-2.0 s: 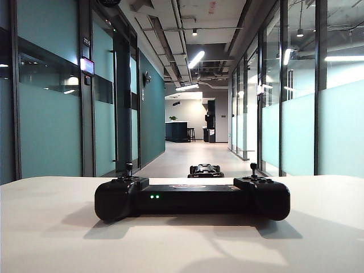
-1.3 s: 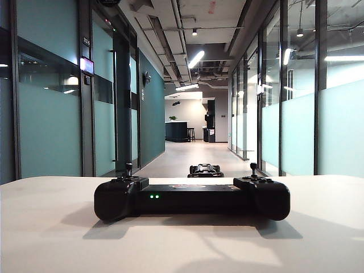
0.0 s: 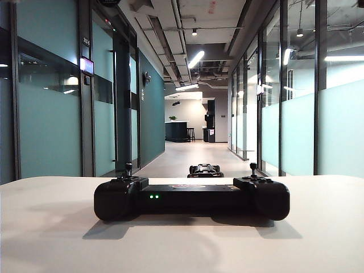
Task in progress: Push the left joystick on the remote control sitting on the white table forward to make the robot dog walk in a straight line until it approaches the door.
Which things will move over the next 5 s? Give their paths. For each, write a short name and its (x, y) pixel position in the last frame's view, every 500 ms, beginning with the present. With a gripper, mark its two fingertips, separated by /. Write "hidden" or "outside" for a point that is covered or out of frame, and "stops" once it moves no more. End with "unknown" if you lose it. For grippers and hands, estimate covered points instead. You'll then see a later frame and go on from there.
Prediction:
black remote control: (192, 198) (192, 198) (192, 198) (192, 198) (192, 198) (192, 198) (192, 198) (192, 198) (192, 198) (193, 193) (208, 197)
robot's left gripper: outside (57, 11)/(57, 11) (75, 17)/(75, 17) (74, 18)/(74, 18) (75, 17)/(75, 17) (76, 15)/(76, 15) (77, 15)/(77, 15) (77, 15)/(77, 15) (76, 16)/(76, 16) (79, 22)/(79, 22) (95, 55)/(95, 55)
robot's right gripper: outside (331, 9)/(332, 10) (289, 77)/(291, 77) (251, 107)/(298, 120) (241, 154)/(306, 168) (241, 190)/(306, 198) (237, 212)/(298, 218) (241, 210)/(283, 215) (242, 210)/(283, 215) (248, 209)/(280, 215) (263, 211)/(297, 214)

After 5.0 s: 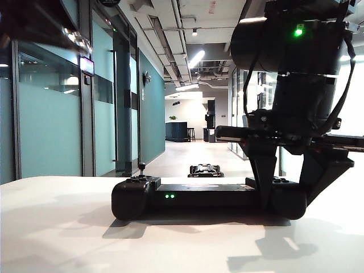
black robot dog: (205, 172) (205, 172) (205, 172) (205, 172) (205, 172) (205, 172) (205, 171) (204, 169) (204, 163) (203, 159) (203, 156)
robot's left gripper: (96, 56)/(96, 56) (115, 94)/(115, 94) (153, 138)/(153, 138) (154, 171)/(154, 171) (160, 177)/(160, 177) stops

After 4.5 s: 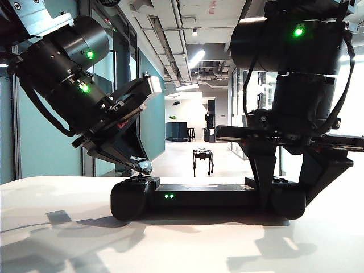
robot's left gripper: (160, 179)/(160, 179) (160, 179)/(160, 179) (144, 96)/(144, 96) outside outside outside outside outside outside outside outside
robot's right gripper: (262, 211)/(296, 214) (262, 211)/(296, 214) (262, 211)/(296, 214) (254, 210)/(299, 214) (241, 192)/(296, 199) (256, 88)/(290, 99) (299, 30)/(300, 31) (306, 33)/(308, 33) stops

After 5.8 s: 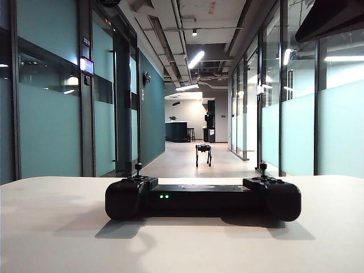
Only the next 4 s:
robot's right gripper: (306, 33)/(308, 33) (306, 33)/(308, 33) (306, 33)/(308, 33) (334, 33)/(335, 33) outside outside outside stops

